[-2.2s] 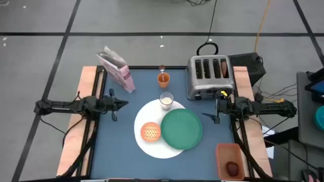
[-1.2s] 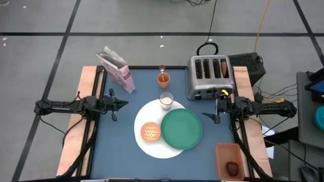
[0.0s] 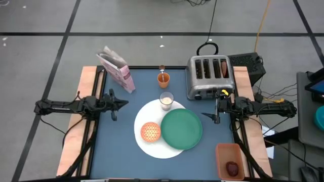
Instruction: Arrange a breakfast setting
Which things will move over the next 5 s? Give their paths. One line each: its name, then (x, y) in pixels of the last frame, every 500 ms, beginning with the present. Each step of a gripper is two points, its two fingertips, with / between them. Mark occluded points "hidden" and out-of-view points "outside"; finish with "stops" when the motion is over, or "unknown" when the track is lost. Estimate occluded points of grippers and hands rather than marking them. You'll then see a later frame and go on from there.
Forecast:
robot's left gripper: (128, 102)/(128, 102) (127, 97)/(128, 101) (127, 95)/(128, 100) (122, 88)/(122, 93) (119, 70)/(124, 77) (117, 60)/(124, 67) (119, 62)/(126, 68) (118, 64)/(124, 69) (123, 69)/(129, 75) (125, 71)/(131, 76) (127, 73)/(129, 75)

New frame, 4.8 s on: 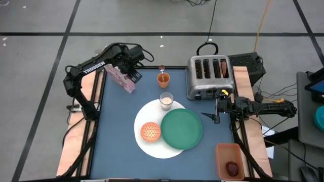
pink cereal box: (118, 72) (118, 72) (118, 72) (120, 72) (125, 70) (130, 70) (136, 70) (141, 71) (146, 71) (152, 73) (159, 80)
robot's left gripper: (126, 72)/(130, 75) (127, 73)/(129, 75) (128, 74)/(128, 74) (128, 74)/(128, 74) (128, 73)/(128, 73) (134, 66)/(134, 66) (136, 67)/(136, 67) (137, 67)/(137, 67) (139, 69)/(139, 69) (146, 70)/(146, 70) (151, 79)/(151, 79)
robot's right gripper: (201, 113)/(202, 100) (201, 113)/(202, 100) (201, 113)/(202, 100) (201, 113)/(202, 100) (201, 113)/(202, 100) (201, 113)/(202, 100) (202, 112)/(202, 99) (205, 108)/(203, 98) (206, 107)/(204, 96) (209, 105)/(206, 94) (206, 102)/(205, 90)

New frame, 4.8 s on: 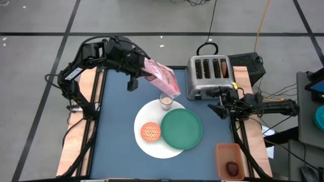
pink cereal box: (157, 76) (160, 86) (161, 102) (162, 116) (164, 115) (165, 113) (169, 96) (170, 94) (170, 93) (171, 92) (175, 91)
robot's left gripper: (150, 74)/(150, 74) (151, 88)/(151, 88) (148, 105)/(148, 105) (144, 120)/(144, 120) (146, 120)/(146, 120) (146, 119)/(146, 119) (153, 106)/(153, 106) (156, 103)/(156, 103) stops
robot's right gripper: (209, 104)/(206, 92) (197, 98)/(198, 86) (191, 98)/(190, 86) (190, 100)/(186, 94) (190, 110)/(187, 104) (196, 113)/(193, 109) (197, 110)/(192, 107) (197, 104)/(192, 102) (195, 103)/(188, 100) (198, 105)/(189, 101) (202, 108)/(192, 104)

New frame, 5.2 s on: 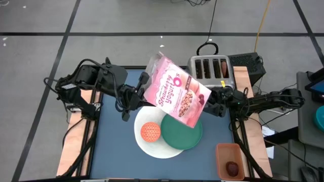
pink cereal box: (177, 91) (180, 88) (185, 86) (190, 86) (190, 86) (191, 86) (191, 86) (190, 86) (188, 87) (186, 88) (185, 90)
robot's left gripper: (157, 103)/(157, 103) (158, 102)/(158, 102) (165, 102)/(165, 102) (168, 103)/(168, 103) (168, 103)/(168, 103) (168, 101)/(167, 103) (168, 94)/(167, 101) (164, 91)/(163, 99) (148, 88)/(146, 96) (130, 92)/(128, 100) (128, 92)/(128, 99)
robot's right gripper: (203, 109)/(192, 103) (209, 109)/(196, 102) (206, 103)/(195, 96) (205, 97)/(196, 89) (204, 98)/(197, 91) (203, 97)/(198, 91) (203, 97)/(198, 91) (203, 97)/(198, 91) (202, 96)/(197, 90) (202, 96)/(198, 90) (199, 99)/(195, 92)

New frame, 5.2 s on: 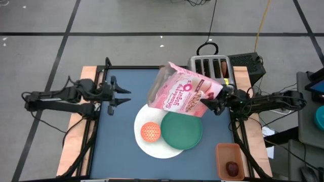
pink cereal box: (185, 90) (180, 93) (174, 100) (173, 108) (173, 112) stops
robot's right gripper: (201, 98)/(197, 91) (193, 99)/(191, 91) (191, 103)/(188, 95) (190, 110)/(188, 102) (190, 113)/(188, 105) (190, 114)/(189, 107) (190, 114)/(188, 107) stops

